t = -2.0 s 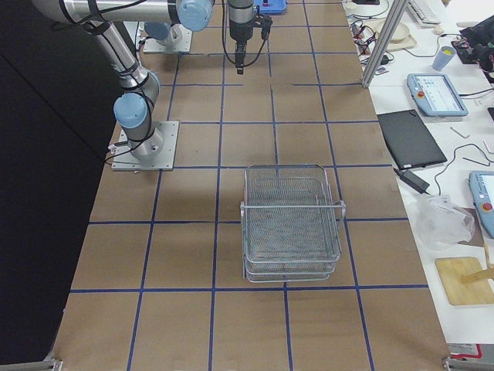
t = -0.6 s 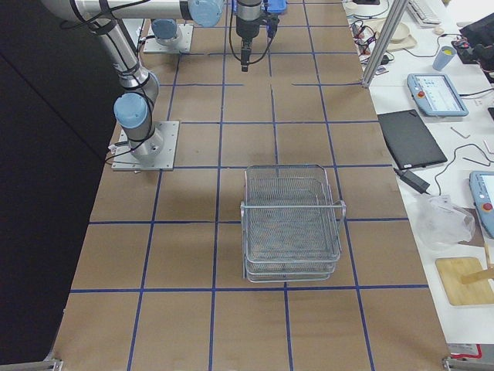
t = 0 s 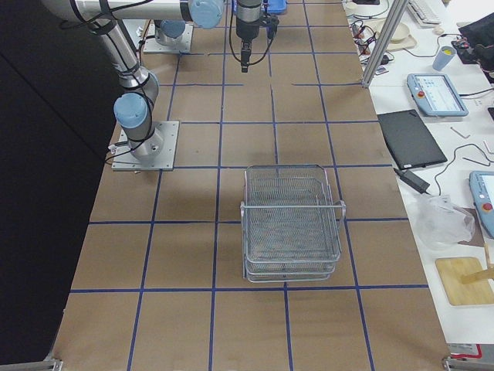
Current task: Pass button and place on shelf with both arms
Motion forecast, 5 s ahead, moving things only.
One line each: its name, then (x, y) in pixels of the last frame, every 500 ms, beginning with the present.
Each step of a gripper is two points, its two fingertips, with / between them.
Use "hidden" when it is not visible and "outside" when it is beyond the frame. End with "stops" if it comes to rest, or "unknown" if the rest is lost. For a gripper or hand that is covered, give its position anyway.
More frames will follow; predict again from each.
robot's left gripper: outside outside outside outside outside outside outside outside outside outside (257, 6)/(257, 1)
robot's right gripper: (247, 56)/(245, 72) (247, 56)/(245, 71) (248, 56)/(246, 71) (248, 55)/(246, 71) (249, 56)/(246, 72) (249, 56)/(247, 72) (249, 56)/(247, 72) (252, 53)/(247, 70) (256, 52)/(246, 68) (264, 45)/(248, 62) (271, 34)/(252, 48)

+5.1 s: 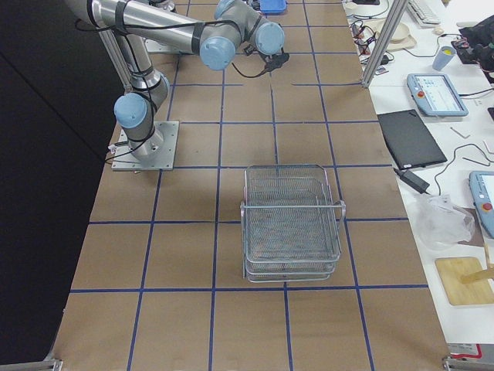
robot's left gripper: (257, 7)/(256, 2) (252, 9)/(252, 2) (249, 11)/(248, 3) stops
robot's right gripper: (272, 33)/(251, 46) (272, 32)/(250, 39) (273, 27)/(250, 30) (267, 23)/(244, 25) (263, 20)/(240, 22) (261, 18)/(239, 20) (257, 16)/(235, 17) (259, 14)/(236, 15) (260, 13)/(237, 14) (257, 13)/(235, 14) (253, 12)/(241, 12)

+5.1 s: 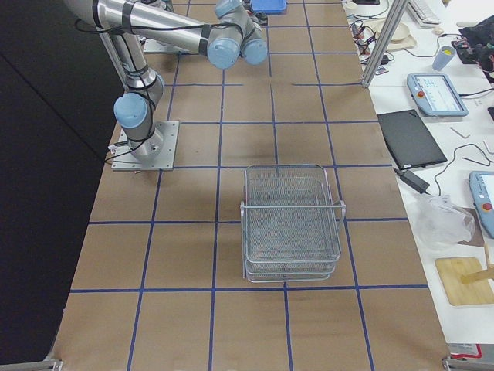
red push button: hidden hidden hidden hidden hidden (263, 110) (275, 139) (286, 169) (290, 179) stops
robot's left gripper: (249, 11)/(248, 3) (249, 12)/(248, 4) (249, 17)/outside (251, 17)/(251, 0) (268, 16)/(270, 9) outside outside stops
robot's right gripper: (252, 12)/(242, 12) (253, 12)/(243, 12) (253, 13)/(243, 13) (254, 28)/(244, 29) (255, 66)/(247, 72) (265, 107)/(263, 116) (285, 140)/(286, 148) (291, 166)/(291, 175) (292, 173)/(292, 182) (289, 169)/(289, 186) (273, 143)/(271, 164)

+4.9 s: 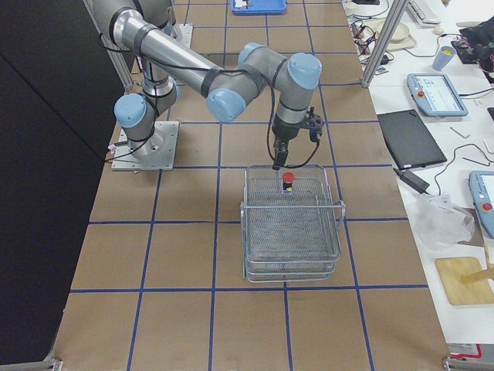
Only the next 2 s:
robot's right gripper: (277, 150)/(275, 170) (256, 106)/(251, 127) (256, 68)/(254, 85) (247, 54)/(245, 68) (242, 50)/(240, 64)

